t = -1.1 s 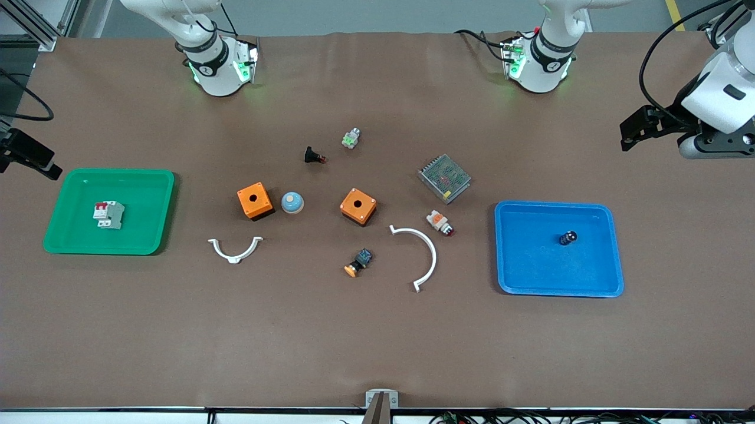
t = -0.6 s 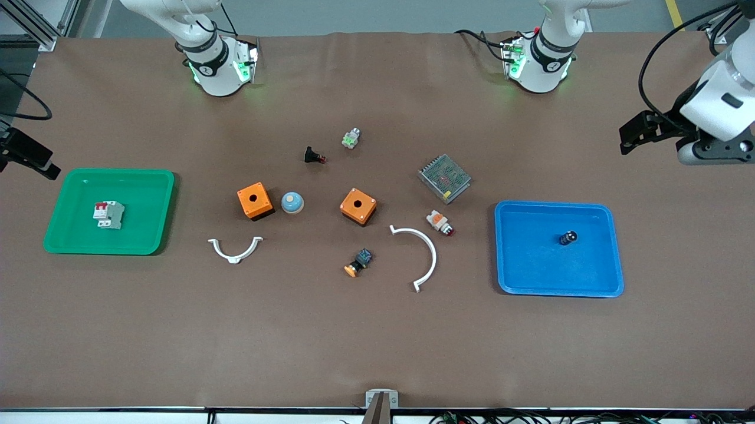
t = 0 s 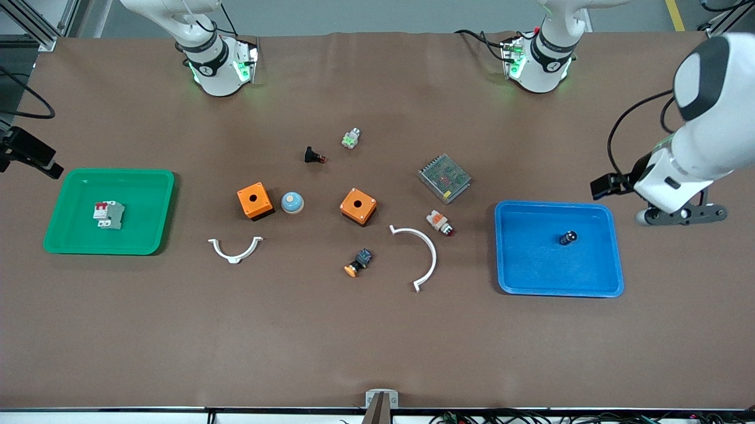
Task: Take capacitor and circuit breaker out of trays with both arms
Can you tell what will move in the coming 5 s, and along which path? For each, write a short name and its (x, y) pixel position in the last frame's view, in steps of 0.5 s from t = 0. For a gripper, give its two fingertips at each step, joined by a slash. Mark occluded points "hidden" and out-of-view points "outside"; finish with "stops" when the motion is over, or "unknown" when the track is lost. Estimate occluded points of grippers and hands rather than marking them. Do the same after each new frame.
small black capacitor: (567, 238) (567, 238) (567, 238) (567, 238) (565, 233) (561, 224) (557, 215) (497, 202) (433, 189) (400, 188) (389, 191)
white and red circuit breaker: (108, 214) (108, 214) (108, 214) (108, 214) (108, 214) (108, 214) (108, 214) (109, 211) (110, 208) (192, 212) (270, 222)
robot's left gripper: (592, 198)/(634, 196) (577, 222)/(609, 218) (567, 232)/(591, 228) (559, 239)/(581, 236) (557, 242)/(571, 240) (568, 242)/(579, 240) (553, 224)/(566, 222) (491, 209)/(503, 206) (432, 192)/(443, 187) (400, 194)/(409, 187) (391, 190)/(402, 181)
robot's right gripper: (7, 167)/(57, 174) (3, 163)/(52, 168) (15, 182)/(58, 183) (46, 193)/(82, 192) (74, 212)/(106, 210) (87, 214)/(111, 212) (94, 214)/(107, 213) (76, 212)/(91, 211) (79, 204)/(96, 204) (180, 207)/(196, 208) (273, 216)/(287, 218)

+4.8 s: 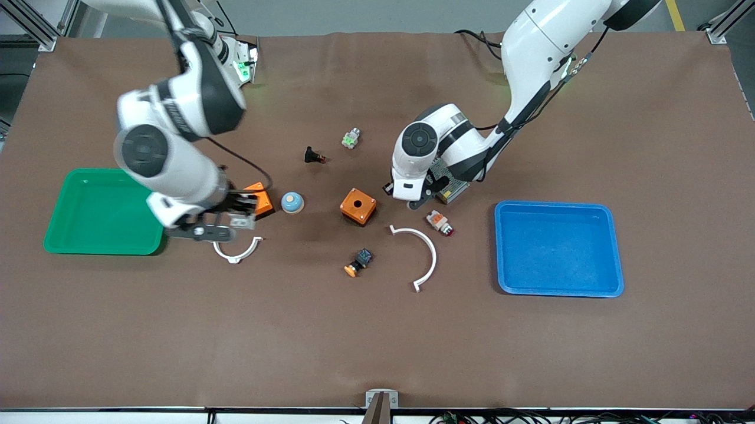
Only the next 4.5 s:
white and red circuit breaker: (242, 216) (292, 226) (297, 227) (302, 227) stops
robot's left gripper: (394, 189)/(402, 183) (388, 202)/(407, 187) (458, 248)/(485, 224) (574, 262)/(608, 241) (626, 219)/(672, 203) (667, 157)/(720, 150) (660, 147)/(710, 142) (644, 150)/(694, 146) (634, 157)/(682, 155) (640, 159)/(689, 156)
robot's right gripper: (234, 210)/(250, 211) (285, 221)/(298, 224) (293, 225)/(306, 227) (293, 225)/(309, 228) (257, 186)/(292, 192) (179, 160)/(214, 162) (103, 168)/(138, 168) (53, 166)/(97, 165) (39, 164)/(87, 166) (18, 163)/(69, 165)

